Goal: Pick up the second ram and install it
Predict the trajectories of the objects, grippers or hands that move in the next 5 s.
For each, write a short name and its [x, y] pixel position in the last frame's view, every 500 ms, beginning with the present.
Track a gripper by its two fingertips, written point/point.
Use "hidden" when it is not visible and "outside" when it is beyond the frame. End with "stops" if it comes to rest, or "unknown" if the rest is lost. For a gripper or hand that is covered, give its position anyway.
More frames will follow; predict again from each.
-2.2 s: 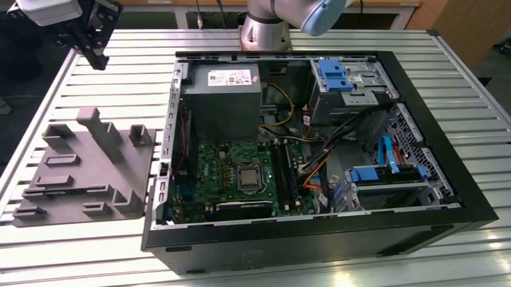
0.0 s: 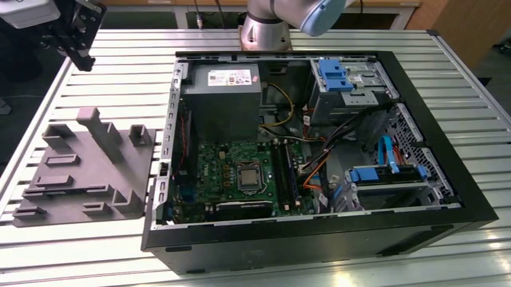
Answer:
gripper: [88, 70]/[88, 70] [85, 71]/[85, 71] [82, 71]/[82, 71] [80, 72]/[79, 72] [76, 72]/[76, 72] [73, 73]/[73, 73] [70, 73]/[70, 73] [67, 74]/[66, 74] [63, 74]/[62, 74] [59, 75]/[58, 75] [55, 76]/[55, 76]

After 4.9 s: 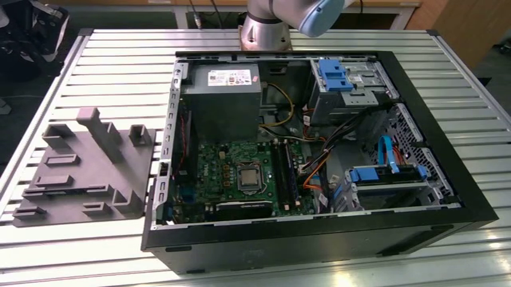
gripper: [56, 75]/[55, 75] [52, 76]/[52, 76] [49, 77]/[49, 77] [46, 78]/[45, 78] [42, 78]/[42, 78] [39, 79]/[38, 79] [35, 81]/[35, 81] [33, 83]/[33, 83] [32, 85]/[31, 85] [31, 88]/[31, 88] [30, 91]/[30, 91]

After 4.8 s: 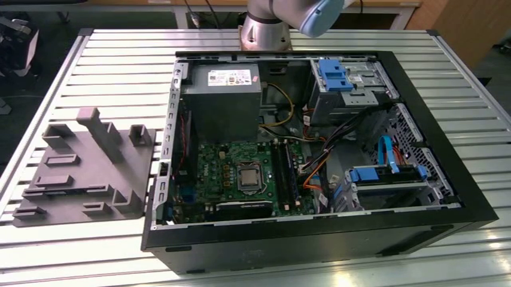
gripper: [31, 90]/[30, 90] [30, 92]/[30, 92] [30, 95]/[29, 95] [29, 97]/[29, 97] [29, 100]/[28, 100] [28, 102]/[28, 102] [27, 104]/[26, 104] [26, 106]/[26, 106] [25, 107]/[25, 107] stops

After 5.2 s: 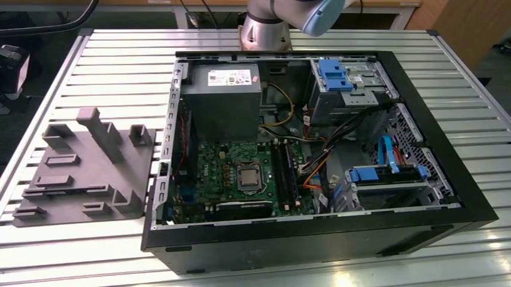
gripper: [23, 112]/[23, 112] [23, 113]/[23, 113] [23, 114]/[22, 114] [22, 116]/[22, 116] [22, 119]/[21, 119] [23, 121]/[22, 121] [24, 123]/[23, 123] [25, 124]/[24, 124] [26, 126]/[26, 126] [27, 128]/[27, 128] [28, 130]/[28, 130]

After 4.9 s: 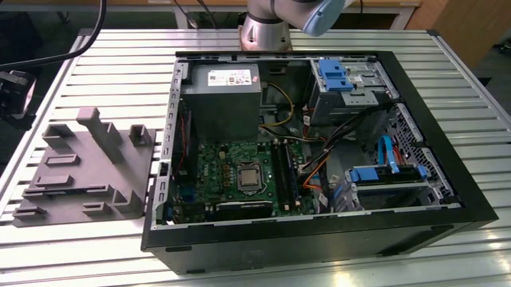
gripper: [28, 129]/[28, 129] [29, 131]/[29, 131] [30, 133]/[29, 133] [31, 134]/[30, 134] [31, 136]/[31, 136] [31, 137]/[31, 137] [32, 138]/[31, 138] [32, 140]/[32, 140] [32, 142]/[32, 142] [32, 144]/[31, 144] [31, 147]/[31, 147]

